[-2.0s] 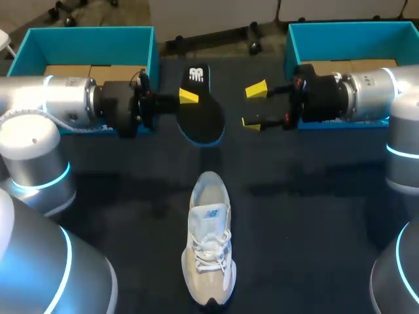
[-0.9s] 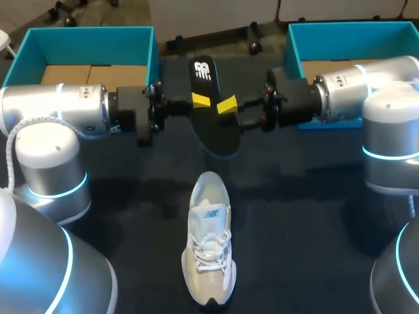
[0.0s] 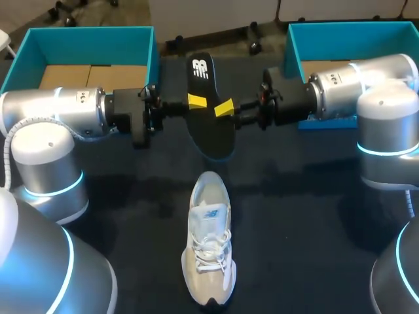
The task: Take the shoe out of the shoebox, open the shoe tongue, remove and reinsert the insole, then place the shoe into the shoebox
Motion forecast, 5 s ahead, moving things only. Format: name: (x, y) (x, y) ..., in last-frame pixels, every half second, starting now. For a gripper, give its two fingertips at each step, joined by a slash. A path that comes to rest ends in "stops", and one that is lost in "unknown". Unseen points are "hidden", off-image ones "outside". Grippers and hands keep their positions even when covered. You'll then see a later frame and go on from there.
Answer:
black insole: (208, 109) (210, 108) (212, 107) (219, 107) (221, 109) (225, 119) (229, 129) (227, 133) (222, 134) (216, 135) (210, 135)
robot's left gripper: (206, 104)/(206, 106) (208, 105)/(208, 107) (206, 104)/(204, 114) (172, 109)/(161, 137) (174, 112)/(154, 140) (178, 117)/(157, 150) (169, 130)/(150, 163) (165, 136)/(147, 166) (169, 165)/(154, 193) (168, 171)/(154, 199) (172, 180)/(158, 209)
robot's right gripper: (215, 114)/(216, 123) (214, 118)/(215, 123) (214, 118)/(214, 118) (222, 118)/(222, 118) (224, 119)/(224, 119) (234, 133)/(234, 134) (235, 147)/(235, 148) (229, 154)/(229, 154) (221, 153)/(221, 152) (218, 154)/(218, 154) (211, 155)/(211, 155)

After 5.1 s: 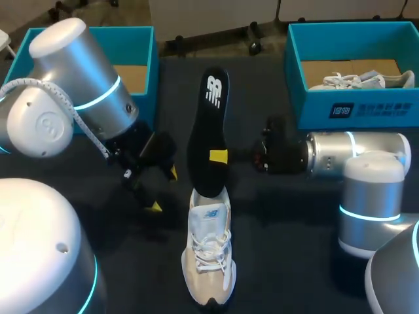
black insole: (209, 135) (204, 138) (200, 142) (203, 146) (207, 145) (210, 150) (211, 156) (210, 163) (209, 170) (208, 177) (206, 182)
robot's left gripper: (172, 182)/(159, 210) (171, 185)/(159, 212) (175, 190)/(165, 217) (178, 190)/(169, 218) (178, 190)/(169, 218) (178, 190)/(169, 218) (178, 189)/(169, 217) (181, 191)/(173, 220) stops
robot's right gripper: (209, 156)/(209, 155) (205, 159)/(205, 159) (200, 164)/(200, 163) (202, 168)/(202, 167) (208, 165)/(208, 164) (211, 169)/(211, 168) (211, 174)/(211, 174) (212, 180)/(212, 179) (210, 189)/(210, 189) (210, 202)/(210, 201) (207, 202)/(208, 201)

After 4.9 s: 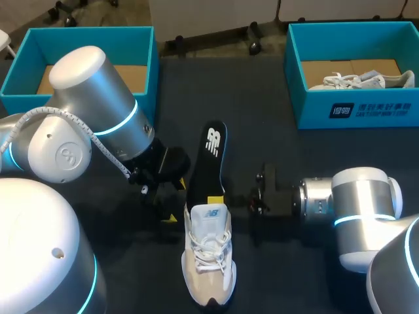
black insole: (207, 183) (204, 181) (206, 181) (207, 187) (209, 194) (209, 200) (208, 202) (208, 202) (208, 212) (207, 218) (207, 224)
robot's right gripper: (208, 202)/(208, 202) (205, 200)/(205, 197) (201, 192)/(202, 189) (199, 180)/(199, 179) (200, 187)/(200, 187) (201, 202)/(201, 202) (198, 197)/(199, 194) (198, 184)/(199, 182) (200, 194)/(200, 193) (196, 201)/(197, 199) (196, 186)/(198, 183)

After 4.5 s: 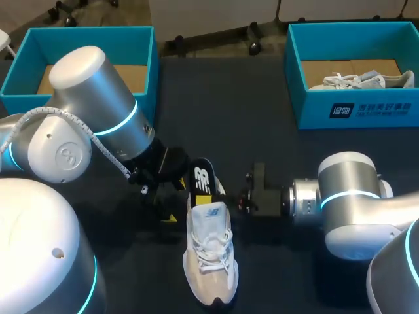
black insole: (207, 218) (207, 224) (208, 229) (208, 234) (209, 235) (210, 241) (212, 241) stops
robot's right gripper: (196, 201)/(197, 199) (196, 186)/(198, 183) (198, 193)/(198, 193) (196, 200)/(198, 198) (197, 186)/(198, 185) (199, 199)/(199, 199) (198, 192)/(201, 189) (202, 188)/(203, 188) (198, 197)/(200, 195) (197, 189)/(204, 183) (208, 182)/(214, 178)

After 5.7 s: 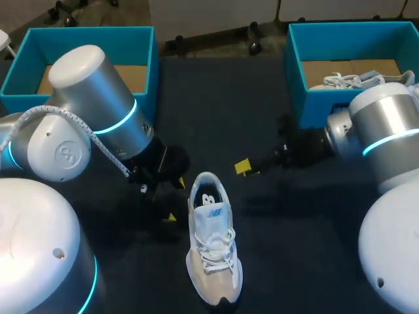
robot's left gripper: (180, 190)/(172, 219) (162, 183)/(155, 210) (145, 178)/(139, 206) (129, 167)/(121, 194) (105, 145)/(86, 171) (102, 141)/(79, 167) (81, 125)/(53, 148) (75, 117)/(46, 139) (67, 106)/(38, 128) (69, 104)/(39, 124) (69, 104)/(39, 124)
robot's right gripper: (237, 170)/(243, 172) (258, 157)/(265, 165) (250, 152)/(262, 157) (243, 155)/(243, 155) (223, 159)/(223, 159) (218, 161)/(218, 161) (201, 174)/(201, 174) (189, 182)/(189, 182) (194, 187)/(194, 187) (208, 194)/(208, 194) (214, 202)/(214, 202)

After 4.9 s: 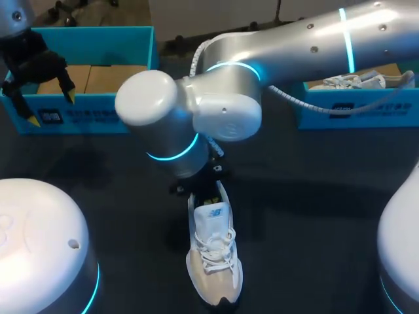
robot's right gripper: (214, 202)/(214, 202) (210, 201)/(210, 201) (213, 202)/(213, 202) (210, 202)/(210, 202) (214, 196)/(214, 196) (210, 213)/(210, 213) (199, 209)/(199, 209) (204, 213)/(204, 213) (200, 214)/(200, 214) (203, 214)/(212, 212) (190, 223)/(224, 214)

